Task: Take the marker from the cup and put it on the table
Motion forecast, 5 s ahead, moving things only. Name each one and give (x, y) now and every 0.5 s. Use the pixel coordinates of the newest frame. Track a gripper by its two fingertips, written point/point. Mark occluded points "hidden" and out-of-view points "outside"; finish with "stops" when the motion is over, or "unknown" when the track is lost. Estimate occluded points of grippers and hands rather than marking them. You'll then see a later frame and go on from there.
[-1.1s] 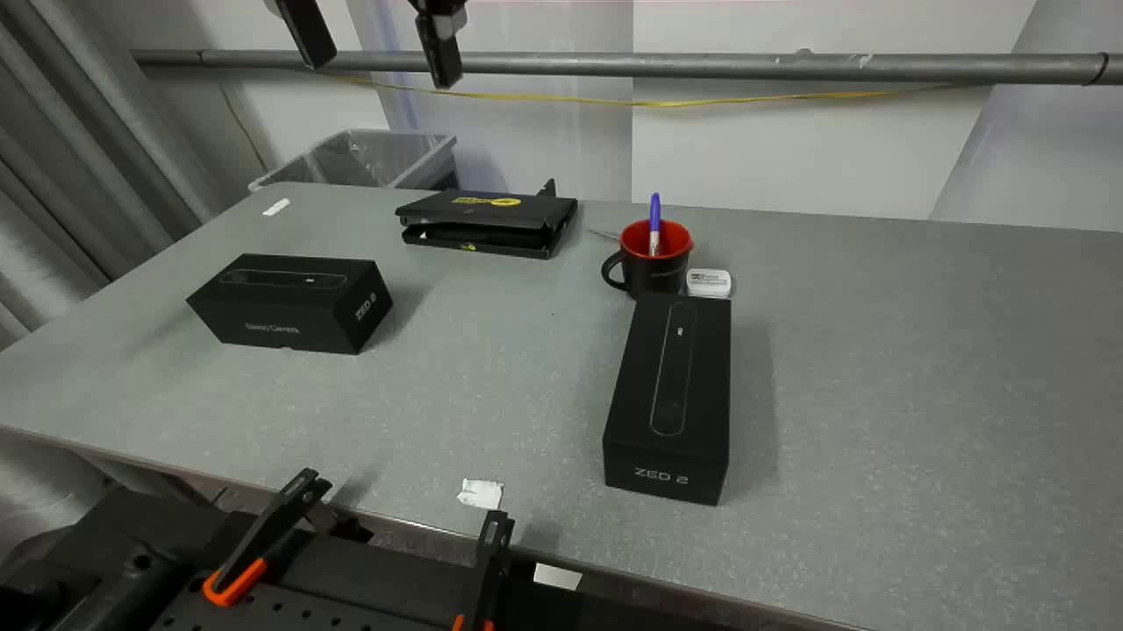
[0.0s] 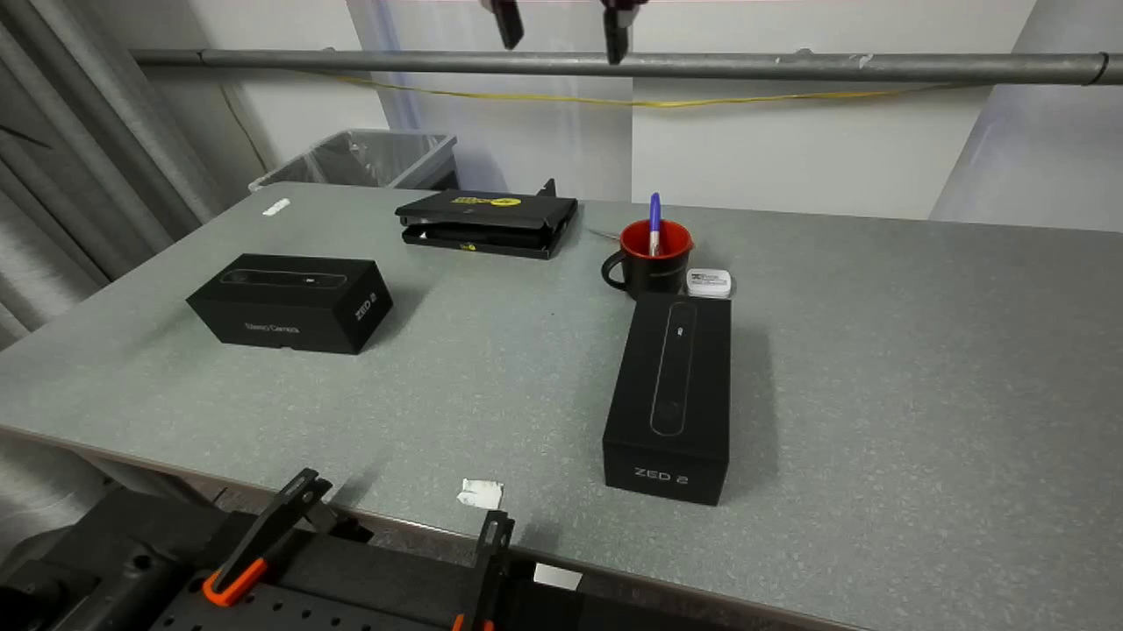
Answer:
blue-capped marker: (654, 242) (654, 242) (654, 242) (654, 242) (654, 242) (654, 242) (654, 242) (654, 242) (654, 240) (643, 212) (594, 217)
gripper: (621, 53)/(524, 42) (676, 63)/(588, 49) (688, 108)/(603, 102) (707, 156)/(634, 157) (708, 161)/(638, 162) (681, 196)/(615, 197) (685, 207)/(620, 210) (674, 209)/(632, 210) (662, 206)/(653, 206) (672, 175)/(663, 175) (588, 134)/(578, 135)

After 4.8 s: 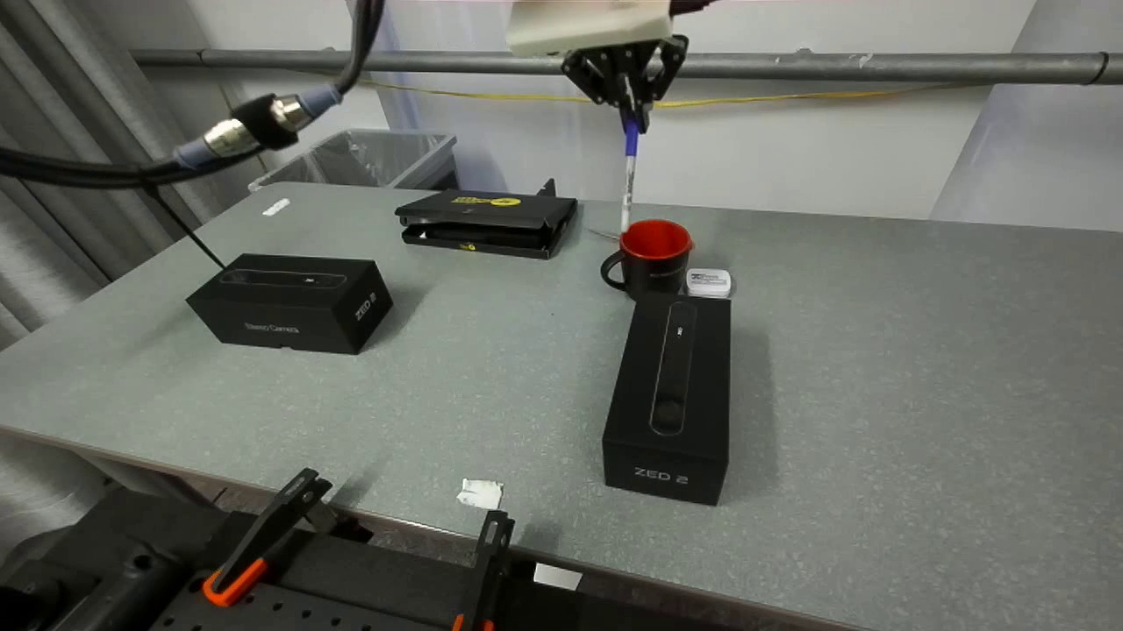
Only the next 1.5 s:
blue-capped marker: (628, 177) (543, 277) (489, 341) (486, 349)
gripper: (642, 128)/(633, 128) (529, 216)/(520, 217) (496, 313)/(487, 314) (511, 302)/(478, 309)

